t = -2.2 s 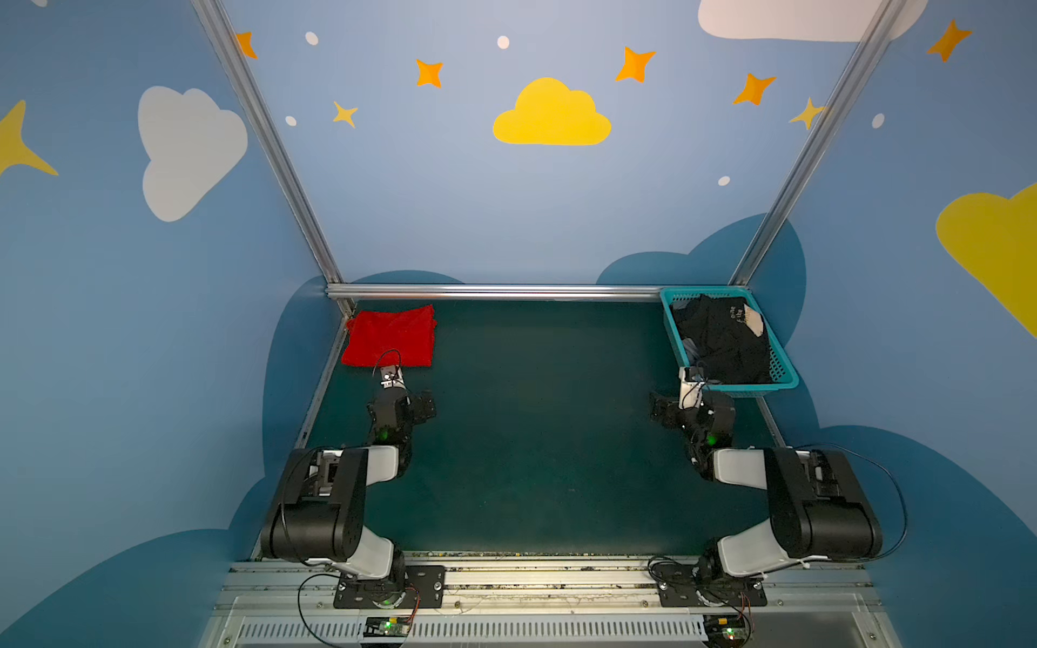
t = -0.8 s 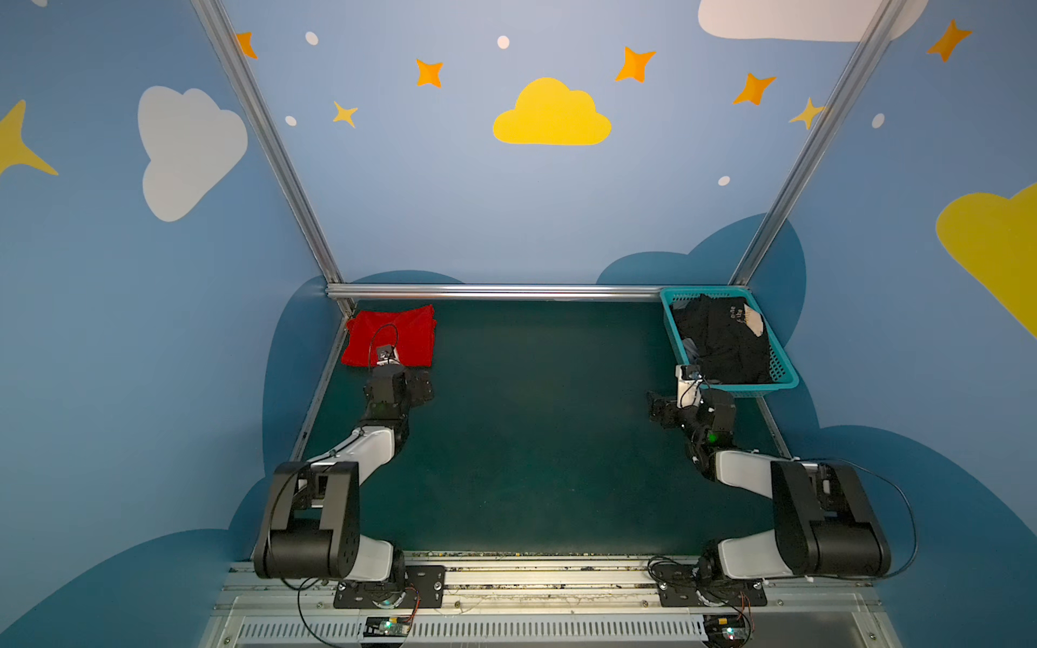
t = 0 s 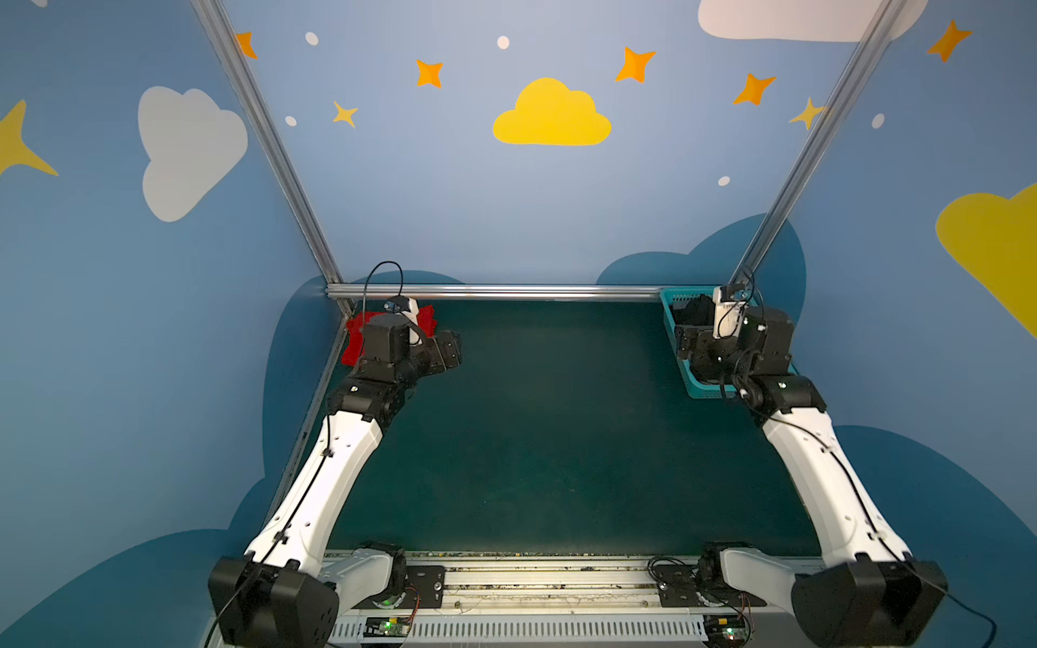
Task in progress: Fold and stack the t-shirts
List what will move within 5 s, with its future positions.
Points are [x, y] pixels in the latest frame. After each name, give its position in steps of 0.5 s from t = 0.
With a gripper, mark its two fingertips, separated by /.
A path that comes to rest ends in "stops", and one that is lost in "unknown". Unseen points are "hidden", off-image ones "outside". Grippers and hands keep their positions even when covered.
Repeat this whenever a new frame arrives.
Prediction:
black printed t-shirt: [723, 339] [723, 339] [723, 339] [721, 337] [713, 333] [687, 325] [618, 347] [582, 363] [615, 361] [594, 400] [580, 415]
left gripper: [455, 340]/[459, 358] [458, 359]/[461, 378] [456, 362]/[459, 382] [456, 365]/[459, 384] [457, 366]/[460, 385] [458, 365]/[459, 384] [459, 364]/[459, 384] [458, 364]/[458, 384] [453, 364]/[453, 385] [443, 364]/[444, 386] [452, 368]/[454, 391]
right gripper: [677, 332]/[677, 353] [705, 330]/[703, 349] [710, 340]/[710, 354] [711, 336]/[711, 345] [705, 320]/[705, 325] [682, 282]/[681, 287] [625, 246]/[623, 250] [633, 234]/[631, 239] [585, 270]/[584, 274] [507, 341]/[509, 348] [547, 377]/[550, 391]

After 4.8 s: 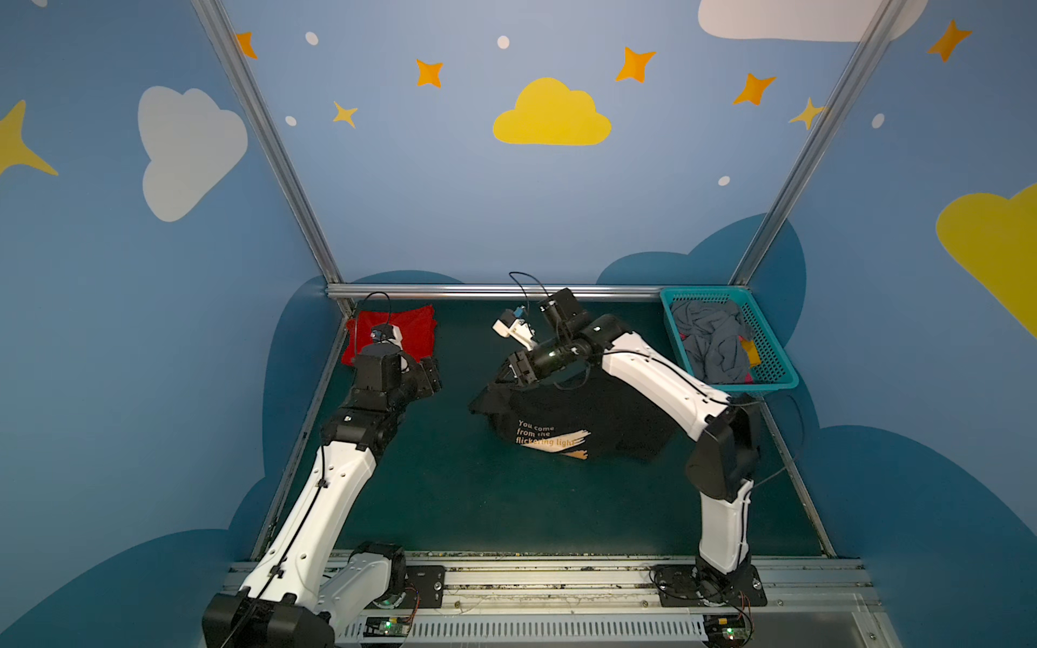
black printed t-shirt: [583, 413] [577, 418] [577, 418] [577, 418] [574, 418] [567, 411] [559, 405] [549, 412] [540, 419] stops
left gripper: [436, 363]/[439, 386] [470, 374]/[472, 397] [528, 359]/[526, 379] [560, 356]/[555, 375] [563, 358]/[556, 376] [531, 345]/[527, 366] [498, 339]/[496, 363] [485, 375]/[483, 397] [471, 411]/[469, 431] [467, 441]/[460, 459] [474, 436]/[466, 452]
right gripper: [497, 376]/[501, 384] [603, 379]/[608, 400] [655, 403]/[658, 422] [663, 412]/[665, 426] [658, 413]/[659, 420] [601, 377]/[603, 382] [543, 347]/[545, 352] [529, 375]/[532, 380] [515, 402]/[518, 407] [560, 395]/[562, 400] [592, 385]/[594, 393]

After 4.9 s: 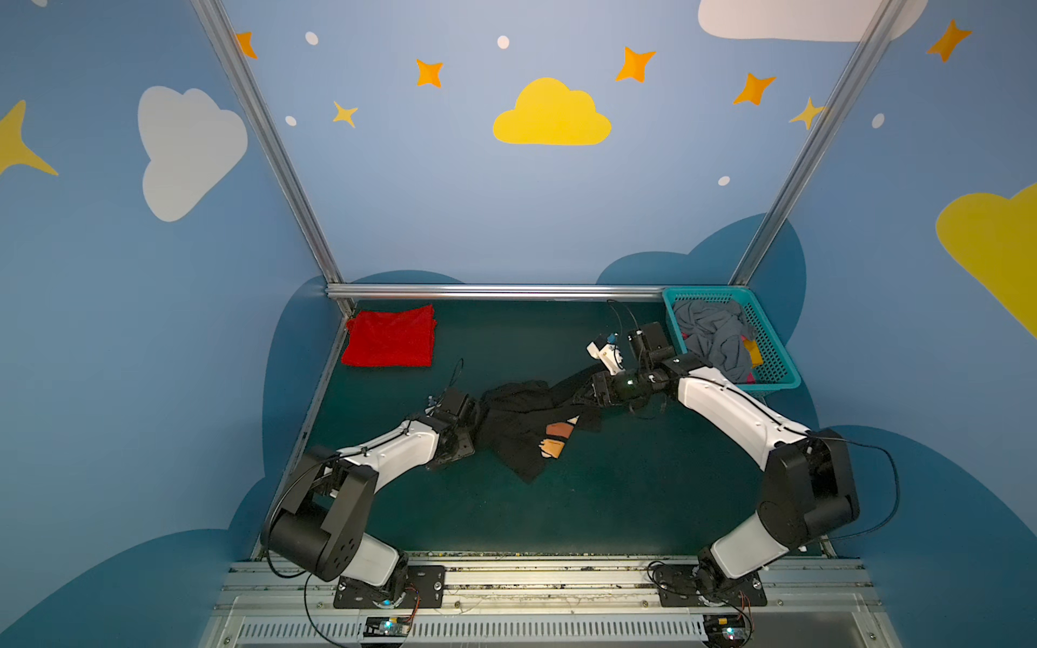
black printed t-shirt: [540, 420] [536, 420] [539, 418] [526, 419] [522, 420] [522, 420] [522, 420] [511, 408] [540, 373] [524, 366] [536, 378]
left gripper: [476, 437]/[467, 455] [467, 433]/[463, 437] [462, 420]/[460, 425] [447, 398]/[447, 403] [442, 390]/[442, 395] [441, 389]/[441, 394] [439, 387]/[439, 392] [414, 348]/[414, 353] [388, 288]/[390, 293] [345, 265]/[349, 269] [400, 225]/[403, 230]
right gripper: [591, 386]/[593, 392] [593, 384]/[596, 399] [623, 392]/[627, 408] [624, 400]/[629, 417] [604, 402]/[609, 418] [605, 400]/[608, 411] [606, 399]/[608, 404] [635, 368]/[635, 373] [678, 326]/[678, 331] [717, 297]/[717, 302] [685, 262]/[685, 267]

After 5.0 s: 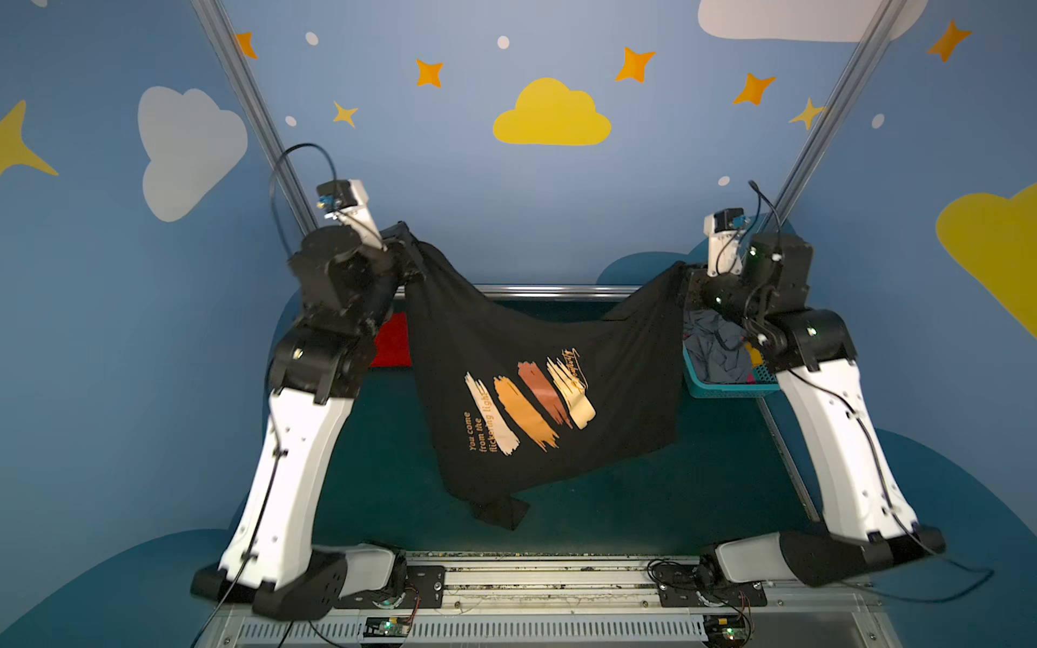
black printed t-shirt: [536, 386] [534, 289] [528, 329] [532, 358] [536, 387] [539, 397] [541, 403] stops
left gripper: [400, 232]/[403, 237] [404, 172]/[407, 177] [429, 335]/[431, 340] [420, 400]/[422, 404] [411, 464]/[412, 469] [411, 477]/[415, 489] [426, 462]/[431, 480] [474, 399]/[473, 419] [490, 397]/[487, 415] [489, 398]/[485, 416] [453, 403]/[446, 421]
right gripper: [685, 267]/[685, 272] [678, 217]/[678, 222] [651, 327]/[651, 332] [652, 378]/[653, 383] [653, 429]/[654, 434] [658, 438]/[660, 452] [639, 430]/[642, 450] [567, 408]/[575, 426] [574, 402]/[581, 417] [587, 417]/[594, 431] [592, 422]/[599, 437]

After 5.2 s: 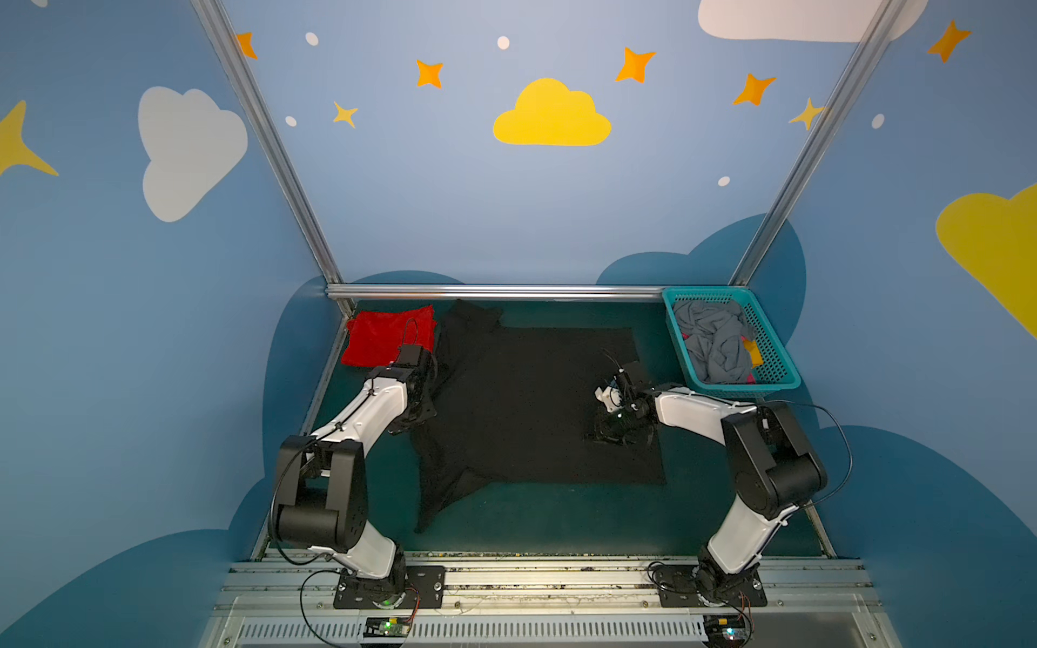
left gripper: [434, 405]/[426, 423] [410, 409]/[401, 428] [448, 376]/[438, 393] [459, 358]/[449, 373] [459, 358]/[448, 372] [449, 351]/[439, 364] [415, 350]/[403, 364] [418, 355]/[406, 372] [468, 400]/[459, 417] [480, 448]/[467, 463] [488, 473]/[475, 486]
right gripper: [595, 424]/[601, 439] [597, 421]/[603, 435] [598, 406]/[606, 421] [595, 403]/[603, 418] [599, 399]/[607, 412] [608, 401]/[615, 416] [612, 408]/[620, 422] [613, 409]/[621, 423] [603, 397]/[610, 413] [586, 404]/[593, 421] [576, 413]/[584, 431]

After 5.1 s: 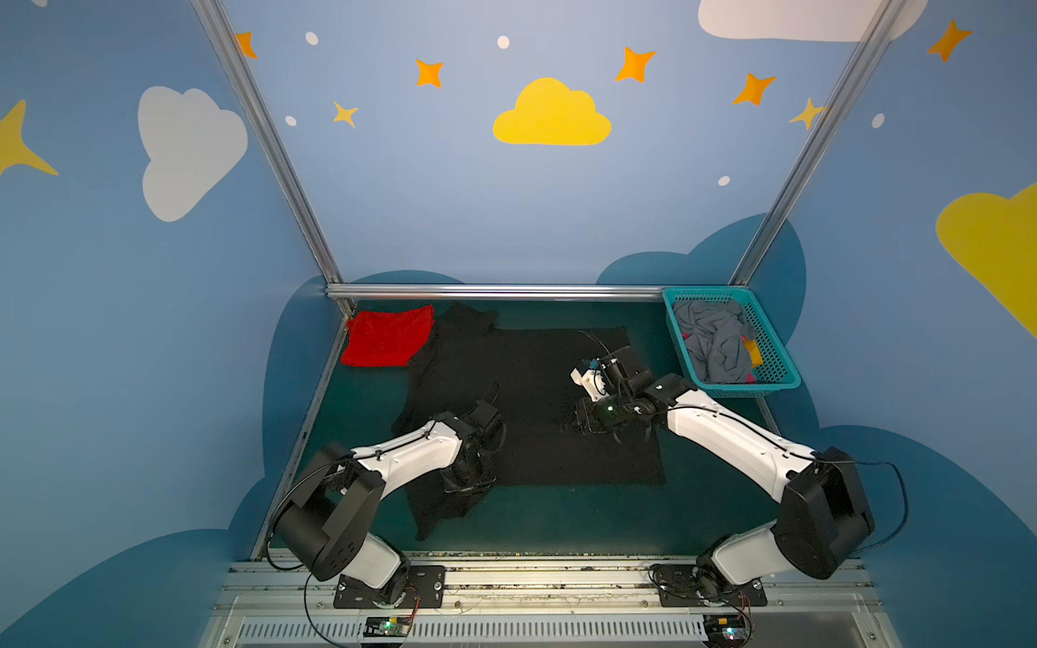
left gripper: [489, 476]/[476, 489] [475, 473]/[458, 490] [445, 456]/[428, 476] [426, 458]/[410, 476] [420, 461]/[405, 477] [418, 456]/[403, 471] [415, 445]/[401, 459] [416, 435]/[402, 449] [429, 365]/[416, 380] [449, 308]/[438, 321] [455, 305]/[446, 316]
right gripper: [575, 415]/[583, 433] [549, 428]/[559, 447] [500, 469]/[511, 487] [477, 496]/[488, 510] [477, 489]/[488, 502] [474, 482]/[486, 496] [481, 486]/[493, 500] [493, 489]/[506, 502] [510, 415]/[522, 432] [589, 330]/[598, 346] [612, 324]/[621, 337]

